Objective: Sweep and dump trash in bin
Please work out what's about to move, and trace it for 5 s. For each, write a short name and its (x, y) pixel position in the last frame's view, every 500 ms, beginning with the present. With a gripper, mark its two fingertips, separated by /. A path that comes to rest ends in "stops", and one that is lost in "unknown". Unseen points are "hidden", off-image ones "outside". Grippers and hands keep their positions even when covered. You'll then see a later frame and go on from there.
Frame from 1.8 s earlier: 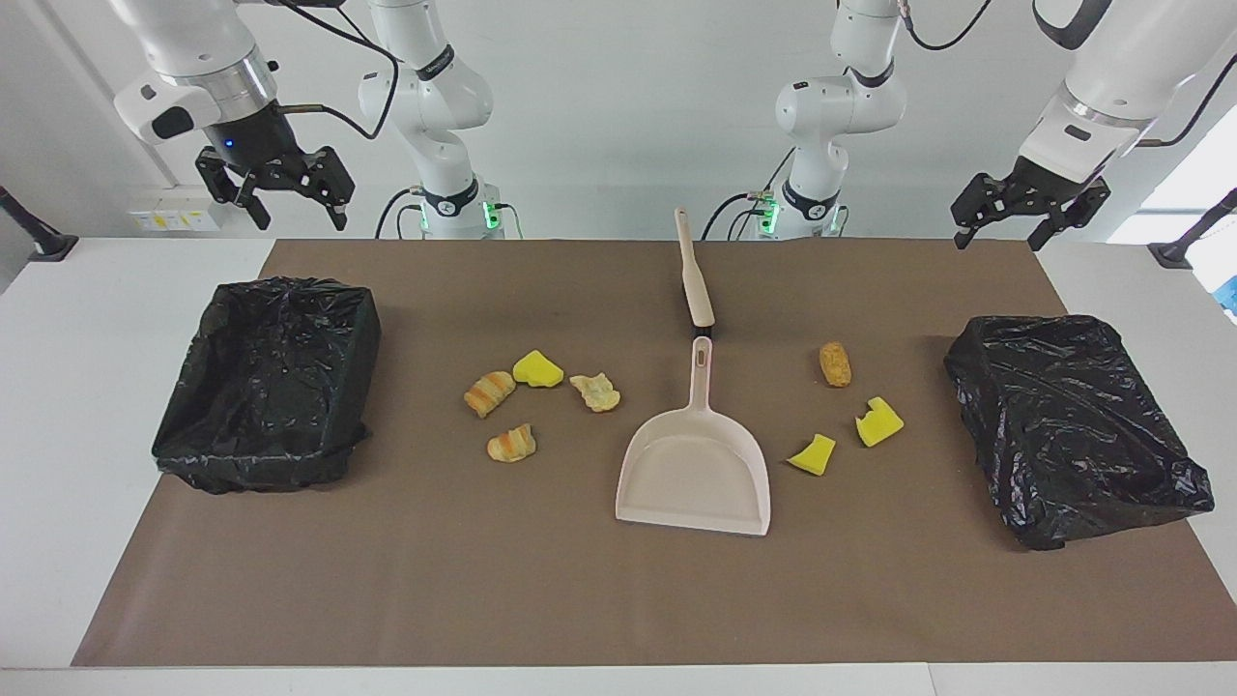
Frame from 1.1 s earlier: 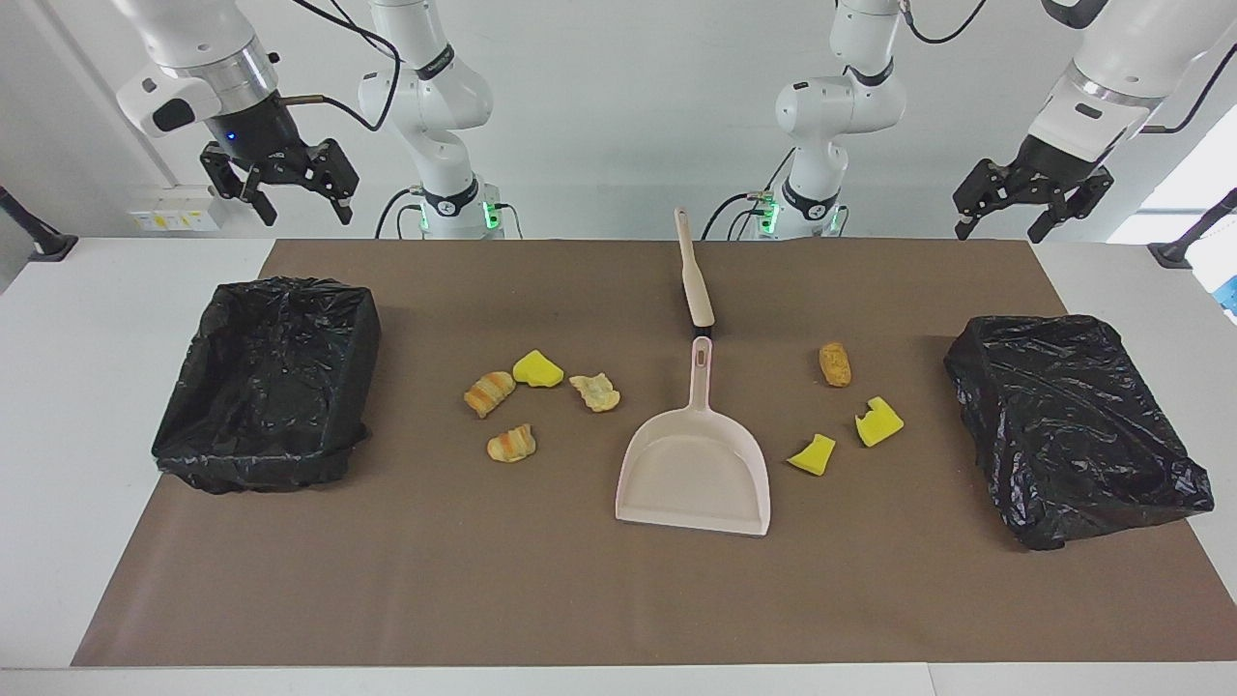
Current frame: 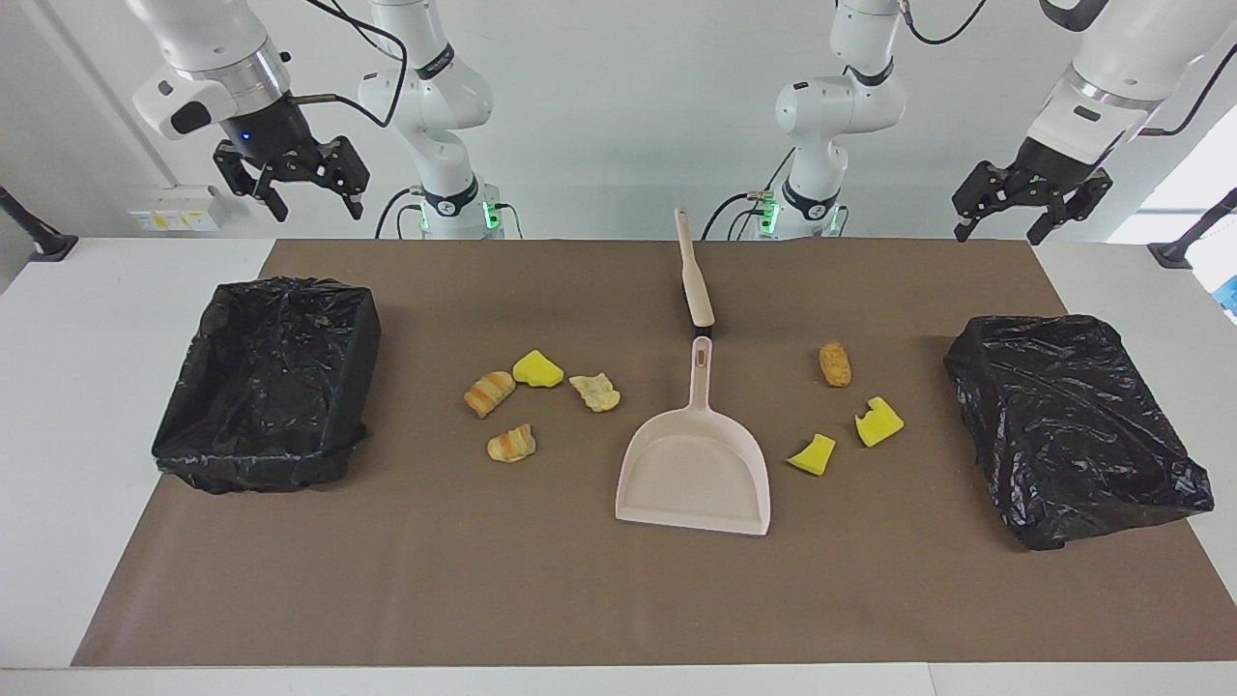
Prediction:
beige hand brush: (694, 280) (694, 280) (694, 280) (694, 280) (694, 280) (694, 280) (694, 280) (705, 285) (729, 297) (798, 317) (892, 342)
robot's left gripper: (964, 237)/(1032, 239) (961, 237)/(1029, 240) (943, 239)/(1009, 242) (823, 225)/(883, 233) (730, 224)/(783, 231) (672, 236)/(718, 237) (660, 244)/(703, 242) (672, 250)/(697, 248) (704, 257)/(716, 255) (777, 267)/(791, 267) (886, 296)/(901, 296)
robot's right gripper: (285, 216)/(355, 215) (292, 218)/(361, 216) (324, 245)/(392, 240) (382, 305)/(449, 298) (450, 368)/(511, 363) (474, 404)/(532, 401) (473, 404)/(531, 401) (474, 404)/(532, 401) (485, 400)/(543, 397) (565, 380)/(623, 384) (652, 367)/(707, 374)

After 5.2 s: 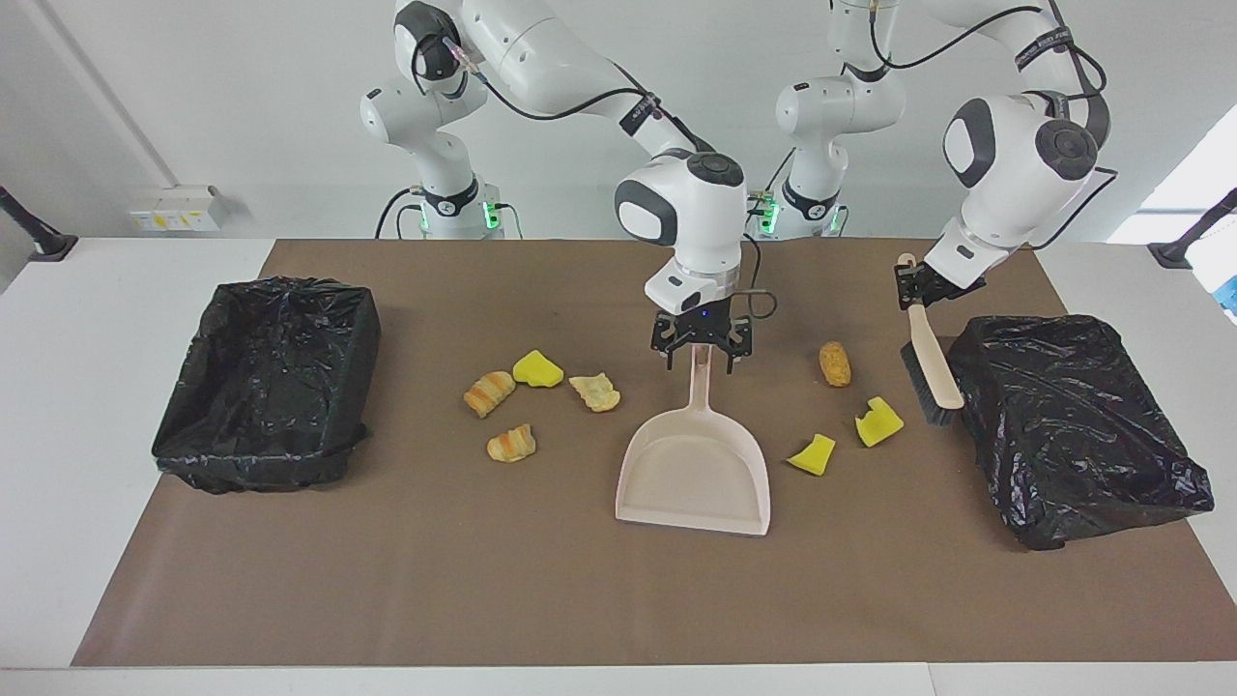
pink dustpan: (694, 460) (694, 460) (696, 457) (701, 453) (701, 449) (685, 441) (674, 424) (682, 406) (689, 406) stops
beige hand brush: (930, 352) (943, 361) (948, 372) (961, 390) (957, 401) (929, 407) (890, 409) (852, 406) (801, 395) (770, 358) (843, 326)
notched yellow sponge piece: (879, 421) (879, 421) (879, 421) (879, 421) (879, 421) (874, 421) (852, 423) (817, 427) (768, 420) (730, 392) (727, 389)
yellow sponge wedge: (812, 454) (812, 454) (812, 454) (812, 454) (812, 454) (812, 454) (807, 458) (797, 465) (777, 469) (775, 452) (775, 450)
robot's left gripper: (906, 307)/(921, 307) (919, 316)/(934, 316) (919, 323)/(934, 323) (938, 343)/(953, 342) (930, 358)/(945, 355) (905, 362)/(919, 360) (859, 362)/(874, 361) (835, 361)/(849, 362) (793, 352)/(807, 354) (761, 313)/(775, 316) (822, 279)/(835, 277)
robot's right gripper: (672, 368)/(727, 372) (677, 374)/(726, 376) (679, 381)/(714, 383) (677, 377)/(695, 377) (652, 368)/(669, 363) (615, 384)/(626, 373) (595, 390)/(598, 375) (607, 393)/(607, 378) (615, 394)/(616, 379) stops

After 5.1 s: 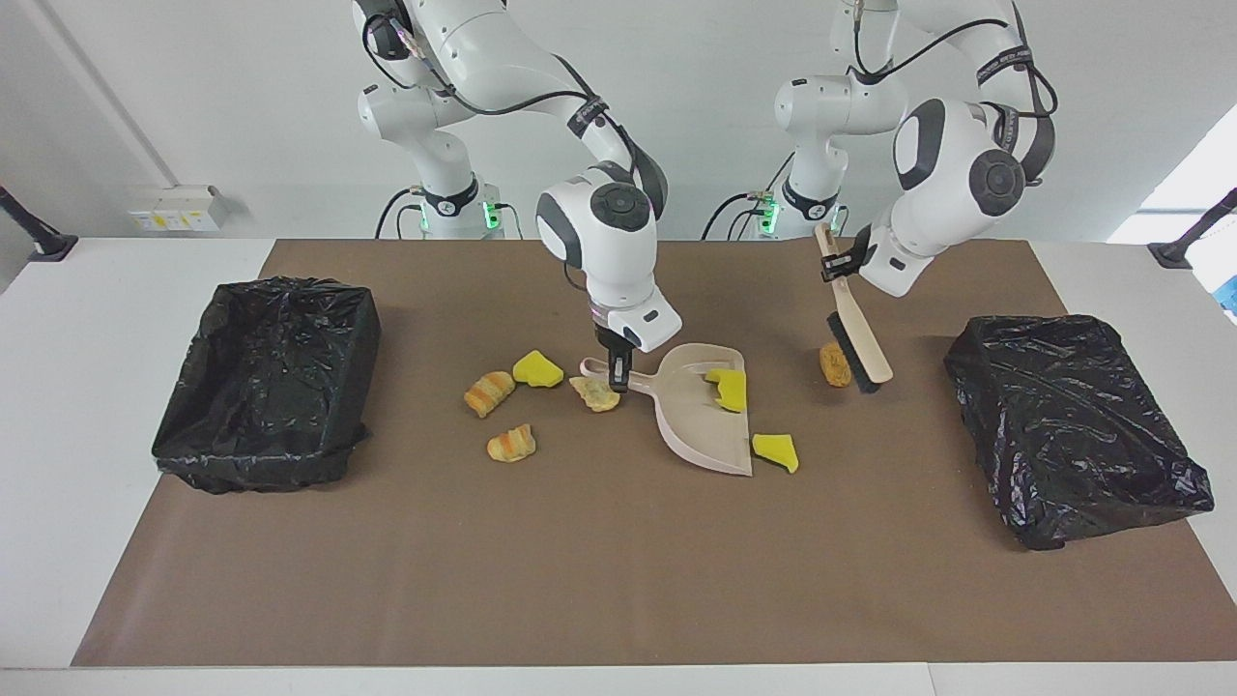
pink dustpan: (694, 406) (694, 406) (697, 406) (700, 408) (702, 408) (702, 408) (702, 408) (694, 417) (688, 424) (679, 429) (604, 411)
beige hand brush: (852, 323) (854, 332) (804, 351) (759, 352) (806, 372) (823, 414) (782, 392) (759, 371) (819, 373) (853, 371) (786, 350)
notched yellow sponge piece: (727, 389) (727, 389) (726, 389) (715, 394) (700, 402) (699, 402) (694, 400) (685, 398) (680, 404) (670, 409) (596, 390)
yellow sponge wedge: (775, 450) (777, 450) (780, 451) (783, 452) (785, 452) (782, 450) (748, 429) (728, 418) (730, 432) (724, 440) (649, 420)
small brown bread roll: (835, 363) (835, 363) (787, 383) (741, 391) (733, 394) (733, 394) (733, 394) (720, 389) (715, 397) (708, 402) (635, 379)
robot's left gripper: (828, 279)/(841, 276) (818, 300)/(829, 295) (772, 317)/(785, 315) (725, 309)/(737, 308) (795, 325)/(809, 326) (809, 368)/(823, 369) (773, 343)/(787, 344) (742, 321)/(757, 322) (801, 321)/(816, 321) (837, 320)/(852, 321) (770, 295)/(785, 297)
robot's right gripper: (620, 392)/(621, 377) (620, 395)/(620, 380) (623, 397)/(623, 382) (624, 401)/(624, 386) (626, 401)/(627, 386) (626, 401)/(627, 386) (626, 401)/(627, 386) (620, 405)/(622, 390) (611, 411)/(613, 396) (596, 415)/(600, 399) (520, 395)/(525, 378)

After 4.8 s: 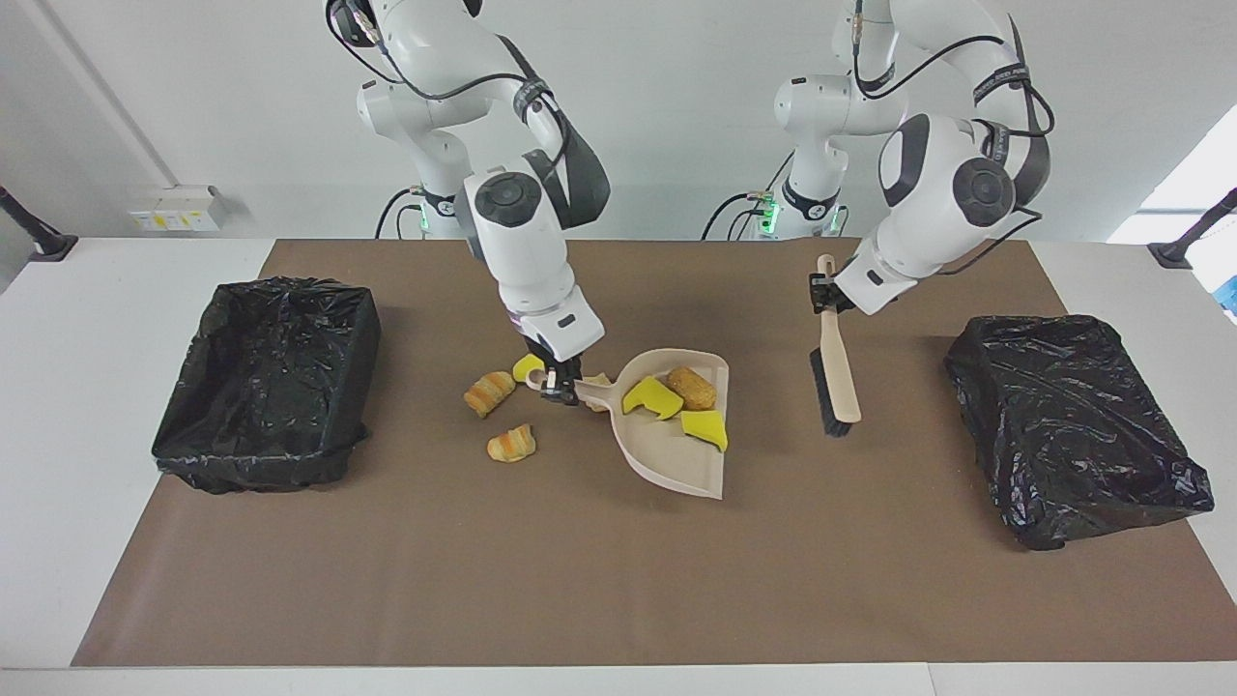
pink dustpan: (661, 420) (539, 401) (401, 378) (261, 345) (195, 323) (175, 307) (154, 294) (157, 290) (197, 300) (318, 329) (443, 379)
beige hand brush: (833, 362) (733, 336) (675, 322) stops
notched yellow sponge piece: (651, 398) (532, 381) (396, 362) (259, 333) (204, 313) (201, 308) (190, 302) (234, 334) (280, 365) (296, 375) (296, 375)
yellow sponge wedge: (705, 427) (584, 411) (445, 393) (307, 367) (251, 355) (251, 371) (240, 373) (240, 373) hidden (240, 373) (240, 373)
small brown bread roll: (690, 389) (572, 368) (439, 347) (307, 323) (274, 317) (333, 342) (338, 344) (338, 344) (338, 344) hidden hidden
robot's left gripper: (817, 310)/(832, 311) (712, 290)/(726, 291) (657, 281)/(670, 281) (661, 288)/(674, 287) (656, 293)/(689, 292) (728, 306)/(777, 302) (831, 304)/(884, 302) (899, 284)/(957, 283) (921, 256)/(983, 255) (925, 252)/(988, 251) (933, 240)/(997, 239)
robot's right gripper: (570, 403)/(574, 387) (456, 393)/(461, 375) (295, 369)/(303, 351) (124, 327)/(134, 310) (84, 300)/(94, 282) (51, 261)/(63, 244) (29, 237)/(41, 220) (30, 224)/(43, 207) (63, 228)/(78, 211) (222, 258)/(240, 245) (384, 280)/(404, 271)

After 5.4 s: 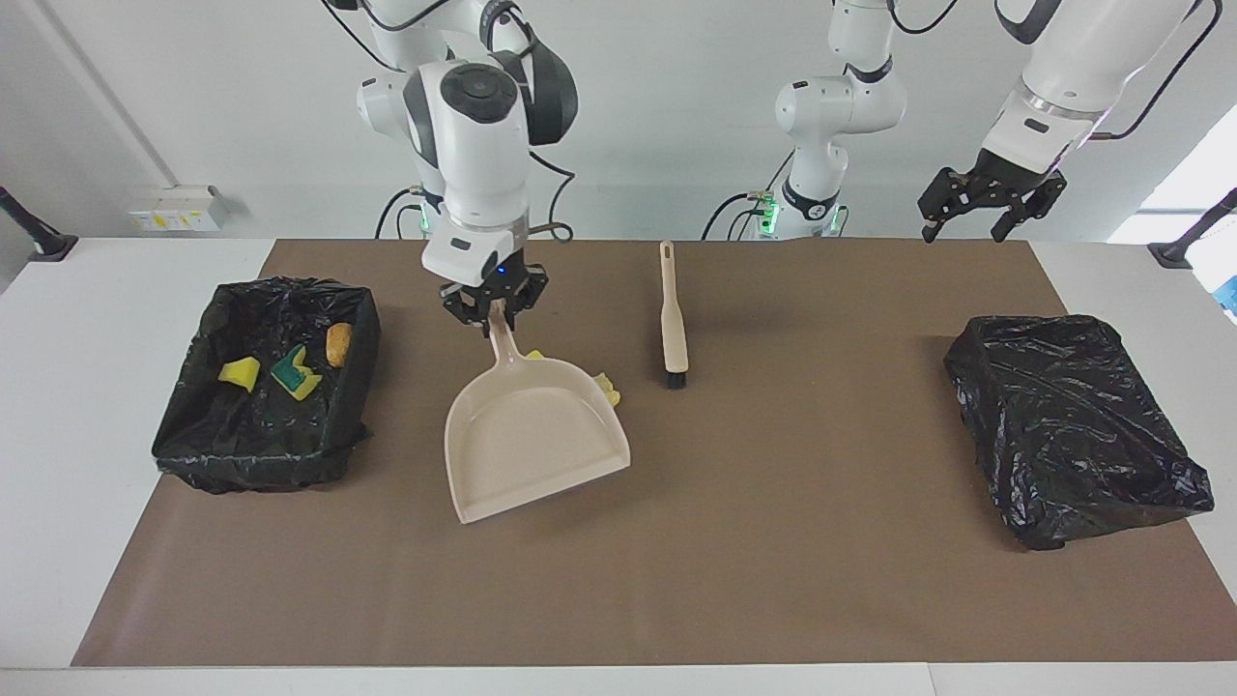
pink dustpan: (530, 429) (601, 468) (653, 496) (667, 503) stops
beige hand brush: (673, 323) (673, 323) (673, 323) (673, 323) (673, 323) (673, 323) (673, 323) (672, 323) (668, 322) (655, 317) (603, 308)
robot's left gripper: (931, 238)/(996, 237) (931, 238)/(996, 237) (931, 238)/(996, 237) (931, 238)/(996, 237) (931, 238)/(996, 237) (931, 238)/(995, 237) (892, 279)/(957, 277) (776, 361)/(839, 360) (688, 408)/(747, 411) (643, 419)/(699, 418) (635, 419)/(688, 417)
robot's right gripper: (486, 333)/(506, 328) (575, 378)/(595, 376) (647, 412)/(666, 411) (642, 411)/(692, 410) (647, 339)/(705, 337) (651, 292)/(702, 293) (644, 283)/(686, 284) (648, 286)/(675, 286) (655, 286)/(670, 286) (650, 278)/(663, 279) (603, 264)/(617, 266)

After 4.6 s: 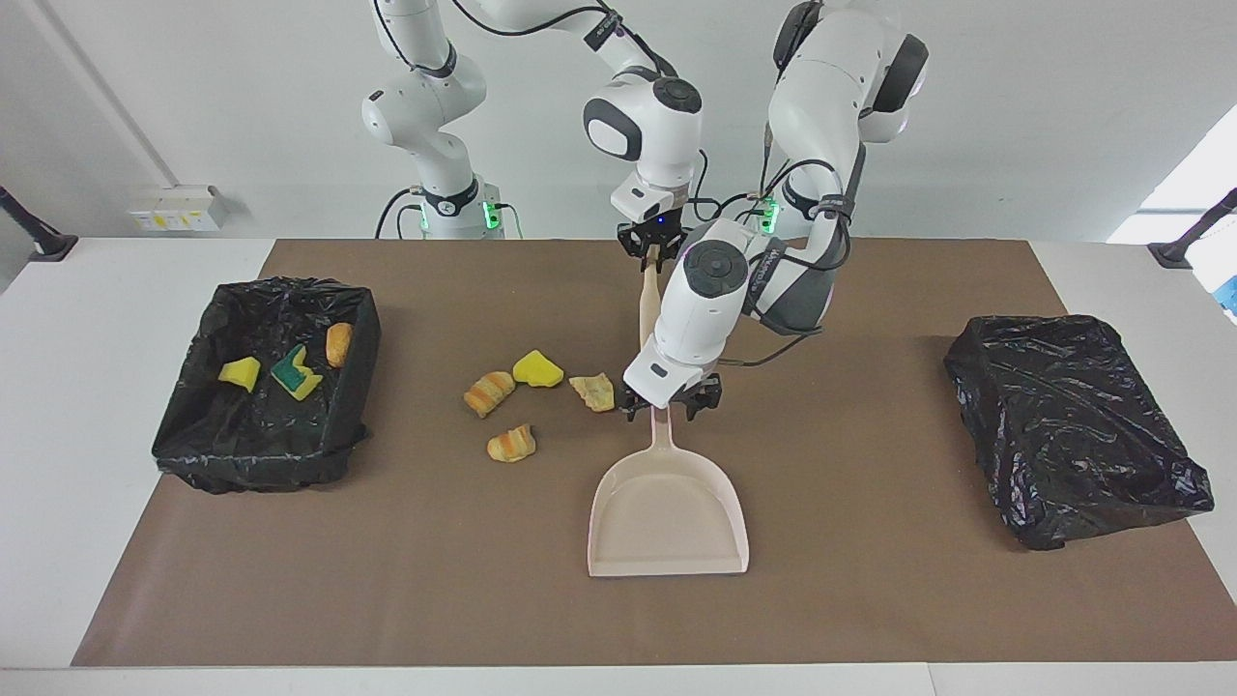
pink dustpan: (667, 503) (667, 503) (689, 501) (722, 495) (788, 434) (769, 362) (732, 355) (706, 359) (698, 363) (710, 370) (715, 376)
beige hand brush: (649, 311) (588, 307) (510, 328) (434, 359) (453, 365) (494, 358) (523, 355) (577, 348) (659, 339) (630, 337) (521, 373)
yellow sponge chunk: (537, 369) (537, 369) (537, 369) (537, 369) (537, 369) (563, 360) (581, 357) (641, 343) (720, 355) (739, 367) (744, 371)
striped croissant piece: (489, 392) (489, 392) (489, 392) (489, 392) (491, 392) (526, 376) (549, 370) (600, 365) (692, 359) (714, 365) (719, 371)
pale pastry piece: (595, 392) (595, 392) (595, 392) (595, 392) (595, 392) (595, 392) (597, 392) (620, 400) (665, 414) stops
robot's left gripper: (632, 417)/(687, 416) (639, 420)/(684, 418) (663, 415)/(682, 413) (728, 402)/(747, 406) (842, 347)/(859, 360) (844, 307)/(855, 322) (798, 307)/(807, 322) (770, 317)/(779, 331) (768, 318)/(777, 331) (779, 321)/(789, 334) (782, 324)/(794, 337)
robot's right gripper: (645, 271)/(657, 272) (585, 264)/(599, 265) (506, 281)/(520, 282) (421, 314)/(436, 312) (443, 324)/(456, 322) (487, 315)/(501, 314) (517, 310)/(530, 311) (573, 308)/(586, 309) (651, 298)/(664, 296) (624, 291)/(637, 289) (508, 322)/(523, 320)

